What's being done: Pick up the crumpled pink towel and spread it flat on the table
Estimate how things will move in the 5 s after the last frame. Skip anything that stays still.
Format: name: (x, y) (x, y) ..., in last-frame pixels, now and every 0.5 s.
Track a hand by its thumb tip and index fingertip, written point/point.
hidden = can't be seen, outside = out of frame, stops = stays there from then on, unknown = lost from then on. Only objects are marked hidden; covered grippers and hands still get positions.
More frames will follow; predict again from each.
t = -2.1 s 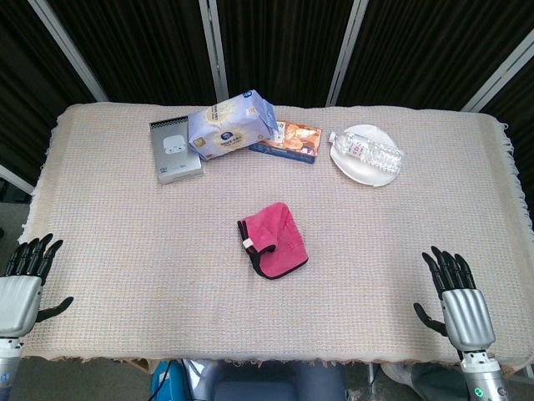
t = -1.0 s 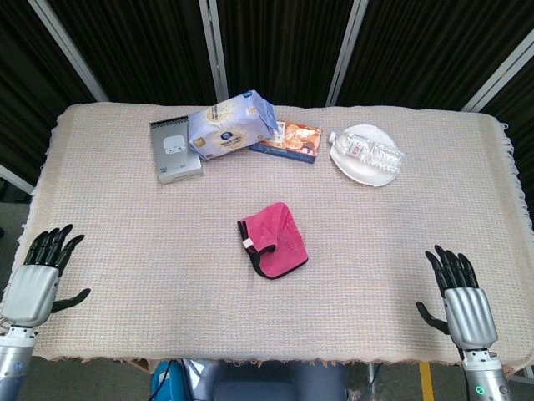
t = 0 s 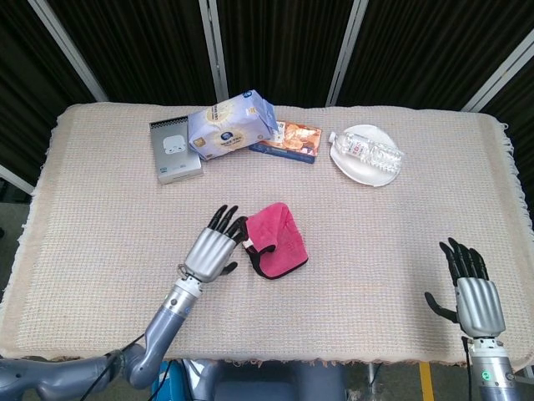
pink towel with black trim: (273, 240) (273, 240) (273, 240) (273, 240) (274, 240) (281, 239) (325, 227) (329, 208) (325, 208) stops
left robot hand: (236, 264)/(247, 236) (255, 259)/(265, 242) (257, 256)/(263, 244) (264, 251)/(266, 245) (273, 239)/(272, 231) (324, 209)/(325, 200) (366, 185)/(374, 173) (357, 167)/(364, 153) (351, 168)/(357, 154) (347, 166)/(354, 152) (343, 166)/(350, 152)
right robot hand: (426, 292)/(440, 242) (429, 291)/(445, 241) (429, 291)/(445, 241) (428, 291)/(443, 241) (426, 290)/(441, 241) (404, 275)/(416, 224) (380, 263)/(391, 211) (365, 260)/(377, 213) (357, 254)/(365, 227) (355, 249)/(362, 233) (358, 250)/(362, 239)

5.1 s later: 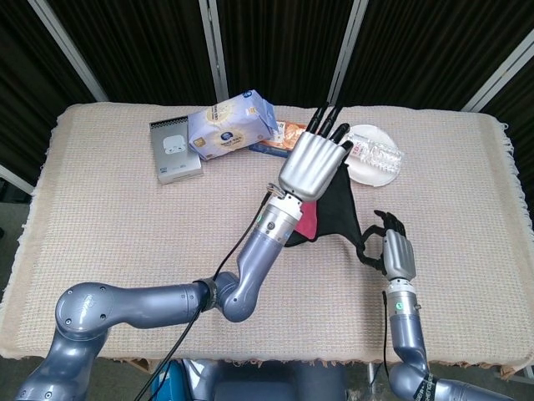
pink towel with black trim: (321, 209) (312, 209) (299, 201) (294, 188) (299, 176) (305, 162) (302, 193) (296, 218) (291, 237) (290, 246) (287, 252)
left robot hand: (342, 165)/(349, 152) (319, 163)/(323, 153) (276, 159)/(279, 151) (248, 156)/(251, 149) (253, 154)/(255, 146) (268, 150)/(271, 141) (261, 208)/(262, 202) (250, 250)/(251, 244) (241, 281)/(241, 276) (236, 291)/(236, 286) (228, 297)/(228, 292)
right robot hand: (359, 250)/(362, 241) (363, 235)/(366, 226) (356, 214)/(358, 200) (346, 180)/(348, 166) (342, 155)/(345, 142) (340, 143)/(343, 128) (348, 200)/(350, 191) (348, 238)/(350, 230) (349, 266)/(350, 258) (349, 278)/(352, 271) (346, 290)/(348, 282)

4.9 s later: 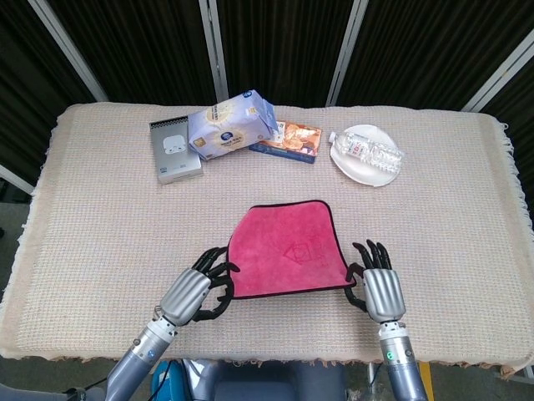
pink towel with black trim: (288, 251) (283, 255) (280, 259) (281, 265) (278, 270) (276, 274) (275, 278) (275, 280) stops
left robot hand: (230, 297)/(230, 292) (220, 299)/(220, 294) (218, 303)/(219, 298) (219, 311)/(220, 306) (216, 317)/(217, 312) (213, 322)/(214, 317) (213, 328)/(214, 323) (215, 337)/(218, 329) (214, 349)/(219, 334) (207, 345)/(222, 307) (197, 311)/(215, 277)
right robot hand: (347, 287)/(349, 280) (341, 298)/(342, 290) (337, 304)/(338, 297) (337, 310)/(338, 303) (335, 318)/(336, 311) (332, 325)/(333, 318) (331, 329)/(331, 322) (331, 330)/(329, 319) (330, 333)/(323, 311) (330, 330)/(324, 288) (334, 323)/(329, 279)

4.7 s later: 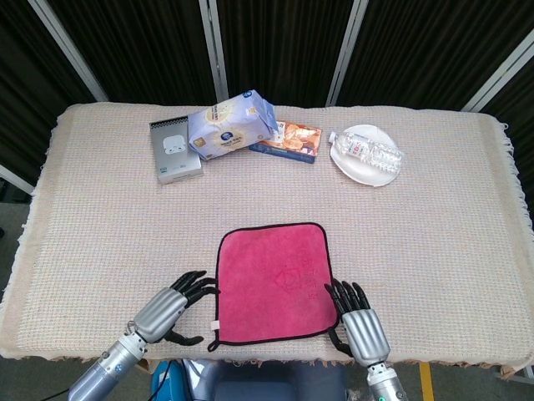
left robot hand: (203, 338)/(219, 292) (193, 292)/(212, 267) (189, 265)/(209, 246) (208, 263)/(227, 241) (218, 258)/(233, 241) (218, 257)/(229, 244) (206, 251)/(215, 239) (206, 249)/(217, 235) (196, 260)/(212, 228) (175, 273)/(191, 224) (123, 289)/(118, 230)
right robot hand: (330, 328)/(325, 285) (336, 319)/(332, 276) (340, 312)/(335, 268) (345, 305)/(342, 261) (345, 304)/(342, 261) (344, 307)/(341, 263) (342, 311)/(338, 267) (342, 312)/(338, 267) (348, 310)/(344, 265) (359, 307)/(356, 262) (389, 303)/(386, 256)

